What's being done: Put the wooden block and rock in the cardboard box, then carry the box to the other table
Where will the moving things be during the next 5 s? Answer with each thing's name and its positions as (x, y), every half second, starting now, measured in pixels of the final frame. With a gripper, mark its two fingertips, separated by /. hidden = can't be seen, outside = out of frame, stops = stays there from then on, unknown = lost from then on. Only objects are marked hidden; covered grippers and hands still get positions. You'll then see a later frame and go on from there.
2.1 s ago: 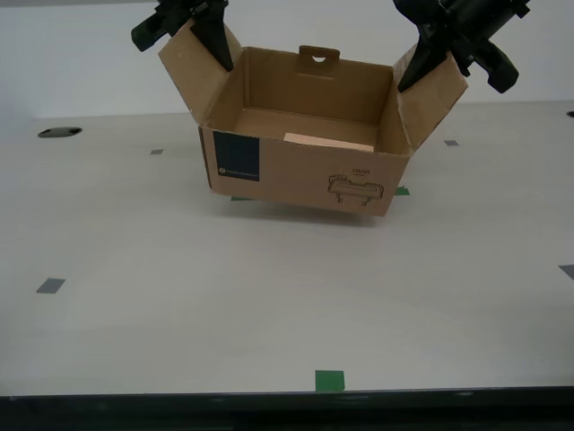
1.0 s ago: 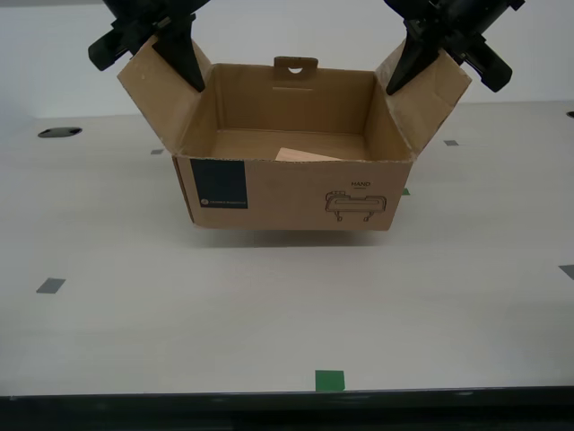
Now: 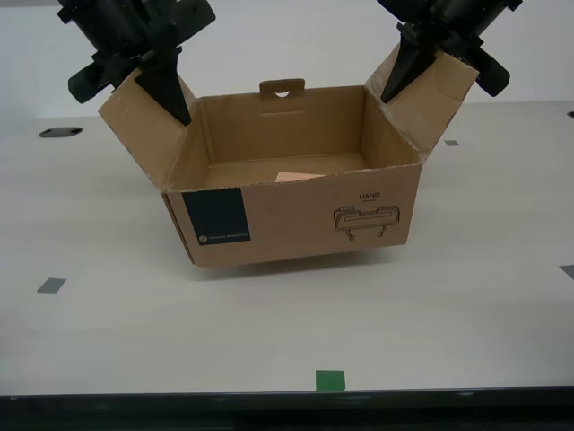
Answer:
cardboard box: (291, 168) (287, 165) (286, 162) (288, 161) (291, 151) (291, 149) (291, 147) (293, 144) (296, 142) stops
wooden block: (321, 184) (318, 183) (316, 181) (318, 180) (323, 170) (324, 168) (325, 166) (326, 165) stops
left gripper: (185, 126)/(189, 124) (185, 123)/(189, 121) (185, 119)/(190, 117) (185, 119)/(189, 117) (184, 118)/(189, 116) (186, 115)/(190, 113) (187, 112)/(192, 110) (190, 109)/(194, 107) (192, 107)/(197, 105) stops
right gripper: (382, 101)/(387, 104) (379, 101)/(384, 104) (378, 100)/(382, 103) (380, 97)/(384, 100) (382, 78)/(387, 81) (384, 77)/(389, 79) (386, 76)/(391, 78) stops

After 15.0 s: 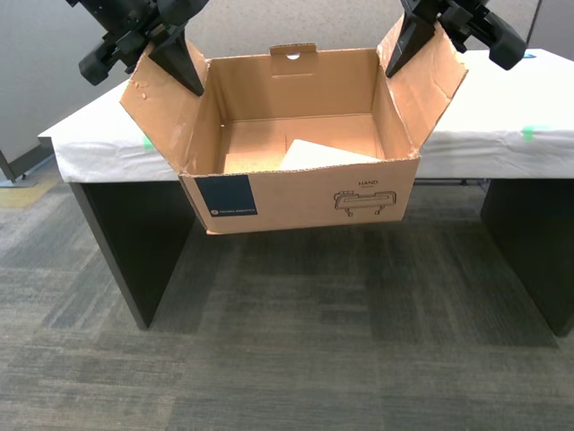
cardboard box: (295, 133) (294, 130) (296, 130) (299, 129) (298, 128) (295, 126) (294, 123) (302, 119) (309, 122) (310, 117) (309, 112)
wooden block: (332, 161) (331, 159) (333, 159) (335, 159) (334, 158) (332, 155) (330, 153) (335, 150) (336, 154) (335, 144) (332, 139)
left gripper: (197, 97)/(202, 95) (198, 95)/(203, 93) (200, 94)/(205, 92) (201, 93)/(205, 92) (201, 93)/(205, 91) (199, 93)/(204, 91) (199, 91)/(204, 90) (211, 85)/(215, 83) (227, 80)/(232, 78) (232, 83)/(236, 81) (236, 77)/(240, 76)
right gripper: (387, 76)/(391, 79) (387, 76)/(391, 79) (388, 76)/(393, 79) (389, 77)/(393, 79) (388, 76)/(393, 78) (385, 72)/(389, 74) (383, 69)/(388, 72) (389, 70)/(394, 72) (394, 85)/(398, 87) (385, 77)/(389, 78) (380, 75)/(384, 76)

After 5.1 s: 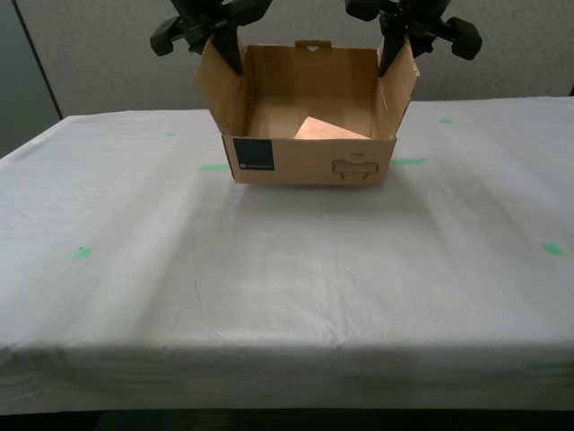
cardboard box: (309, 111) (310, 112) (312, 119) (313, 126) (314, 131) stops
left gripper: (237, 75)/(241, 75) (239, 77)/(244, 76) (231, 77)/(243, 76) (223, 77)/(242, 75) (216, 77)/(241, 75) outside outside (140, 4)/(179, 0) (138, 4)/(178, 0) (135, 4)/(177, 0) outside
right gripper: (379, 76)/(384, 77) (376, 73)/(381, 75) (371, 71)/(393, 76) (366, 69)/(404, 76) (366, 58)/(417, 68) (383, 9)/(439, 24) (404, 5)/(465, 21) (427, 10)/(491, 27) (437, 14)/(502, 31) stops

